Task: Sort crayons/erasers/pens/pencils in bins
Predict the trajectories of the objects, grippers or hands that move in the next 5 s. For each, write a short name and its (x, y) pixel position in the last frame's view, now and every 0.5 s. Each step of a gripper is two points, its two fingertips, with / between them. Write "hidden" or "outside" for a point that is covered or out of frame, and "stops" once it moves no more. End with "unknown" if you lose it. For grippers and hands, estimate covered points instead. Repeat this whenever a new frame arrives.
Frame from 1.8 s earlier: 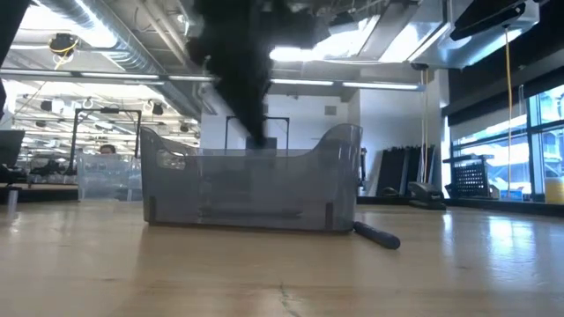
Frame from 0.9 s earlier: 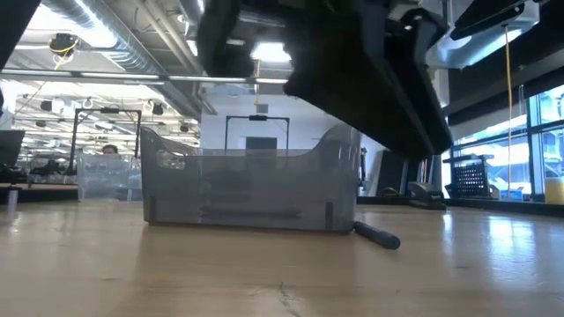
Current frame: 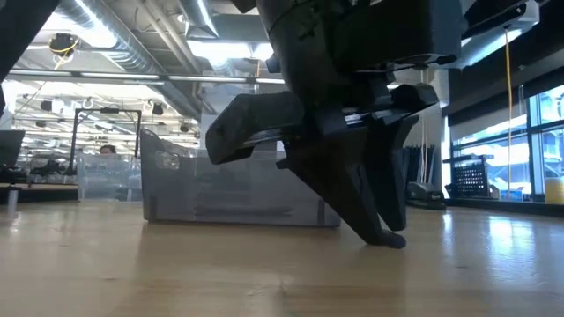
dark marker pen: (381, 235) (386, 235) (393, 236) (390, 211) (370, 90) (301, 138) (253, 203) (253, 206) stops
translucent gray plastic bin: (245, 184) (251, 183) (265, 184) stops
robot's left gripper: (389, 230)/(370, 242) (386, 231)/(370, 239) (381, 238)/(373, 241) (396, 229)/(394, 230) (367, 92)/(366, 92) (300, 137)/(299, 137) (250, 212)/(250, 212) (268, 176)/(265, 178) (272, 111)/(271, 110) (232, 47)/(231, 42) (188, 39)/(186, 32)
robot's right gripper: (460, 26)/(455, 37) (462, 26)/(456, 38) (463, 26)/(457, 38) (463, 27)/(457, 38) (464, 28)/(458, 39) (468, 30)/(461, 41) (477, 37)/(470, 47) (476, 36)/(470, 47) (458, 16)/(455, 24) outside outside

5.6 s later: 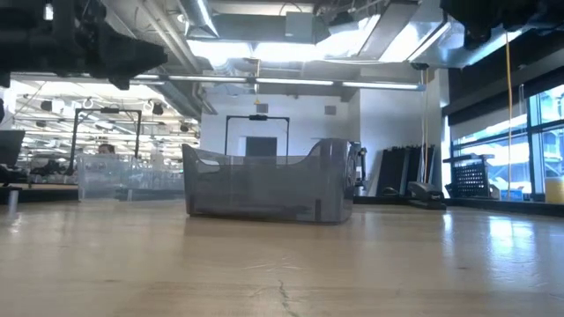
robot's left gripper: (170, 58)/(167, 53) (162, 46)/(158, 40) (152, 38)/(147, 31) (152, 42)/(147, 37) (150, 37)/(148, 34) (150, 47)/(150, 47) stops
robot's right gripper: outside/(440, 3) (447, 30)/(436, 44) (453, 45)/(444, 53) (456, 47)/(448, 56) (455, 54)/(447, 61) (447, 64)/(447, 65) (441, 78)/(441, 79) stops

